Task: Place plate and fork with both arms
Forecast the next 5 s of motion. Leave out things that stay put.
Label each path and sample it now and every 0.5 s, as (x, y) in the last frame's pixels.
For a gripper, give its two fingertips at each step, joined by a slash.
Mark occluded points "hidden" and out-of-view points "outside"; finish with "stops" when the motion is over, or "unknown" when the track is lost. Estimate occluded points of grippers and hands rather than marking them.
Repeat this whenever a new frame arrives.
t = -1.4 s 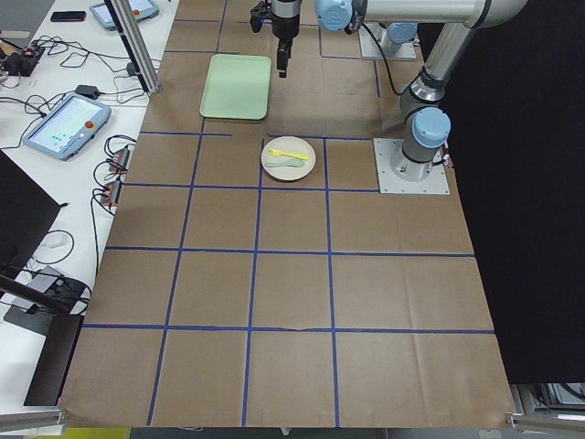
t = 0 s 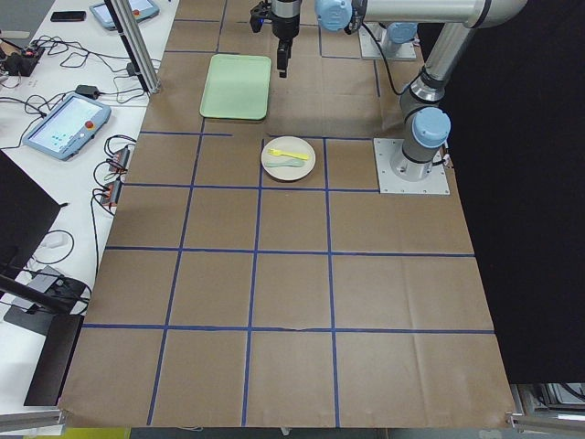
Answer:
cream round plate: (288, 158) (288, 158) (288, 158) (288, 158) (288, 158) (288, 158) (288, 158) (288, 158) (288, 158) (288, 158) (279, 149)
yellow plastic fork: (288, 154) (288, 154) (288, 154) (288, 154) (288, 154) (288, 154) (288, 154) (288, 154) (288, 154) (288, 153) (279, 145)
pale green spoon: (286, 164) (286, 164) (286, 164) (286, 164) (286, 164) (286, 164) (286, 164) (286, 164) (286, 164) (286, 163) (278, 154)
robot's left gripper: (283, 79)/(286, 61) (282, 74)/(285, 55) (289, 92)/(290, 73) (293, 130)/(293, 110) (280, 159)/(285, 139) (278, 179)/(285, 158) (279, 186)/(286, 165) (278, 189)/(284, 168) (279, 183)/(282, 173) (279, 181)/(280, 176) (276, 175)/(277, 174)

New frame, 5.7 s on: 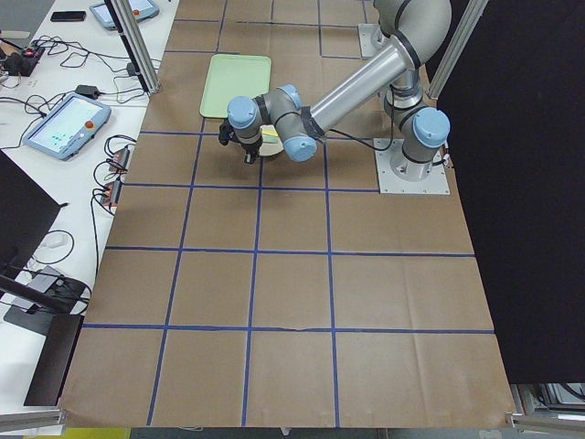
cream round plate: (267, 136) (253, 113) (242, 94) (238, 89) (236, 87) stops
yellow plastic fork: (268, 133) (254, 109) hidden hidden hidden hidden hidden hidden (235, 82) stops
pale green spoon: (266, 140) (252, 116) hidden hidden hidden hidden hidden hidden (233, 89) stops
robot's left gripper: (257, 157)/(258, 156) (243, 132)/(243, 131) (231, 113)/(231, 112) (223, 102)/(223, 101) (224, 101)/(224, 100) (227, 102)/(227, 101) (228, 102)/(228, 101) (226, 103)/(230, 90) (239, 81)/(246, 62) (275, 56)/(281, 37) (302, 70)/(307, 50)

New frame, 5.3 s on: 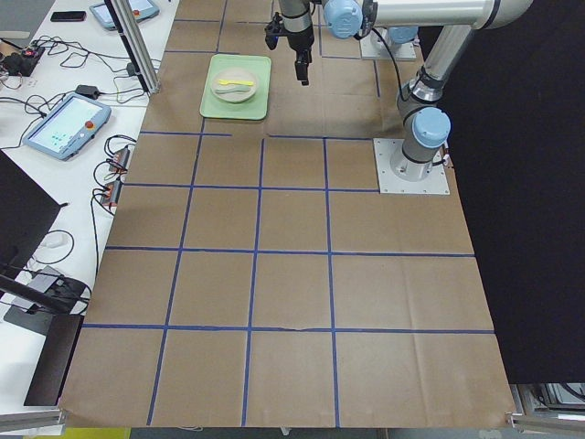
robot's left gripper: (306, 85)/(308, 65) (297, 86)/(299, 67) stops
robot's right gripper: (265, 1)/outside (244, 25)/(246, 12) (228, 52)/(232, 38) (228, 70)/(232, 56) (232, 78)/(235, 66) (235, 82)/(237, 73) (236, 85)/(238, 78) (235, 87)/(237, 80) (235, 86)/(236, 81) (235, 85)/(235, 83) (232, 82)/(233, 79)

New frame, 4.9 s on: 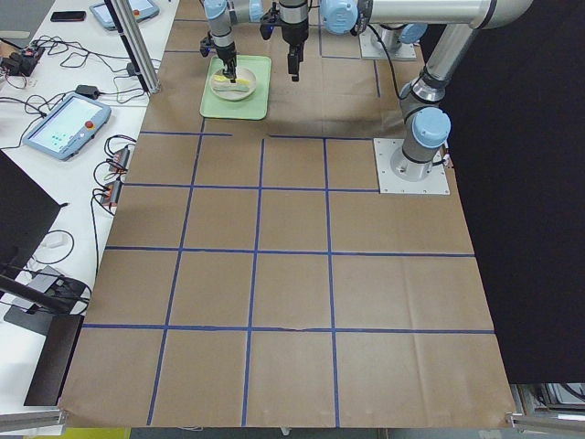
yellow plastic fork: (231, 80) (230, 71) (233, 55) (236, 53) (237, 55) (238, 58) stops
robot's right gripper: (233, 84)/(234, 81) (232, 72)/(232, 69) (235, 58)/(236, 56) (239, 53)/(239, 51) (240, 63)/(240, 61) (239, 65)/(240, 60) (238, 50)/(239, 38) (256, 20)/(257, 8) outside stops

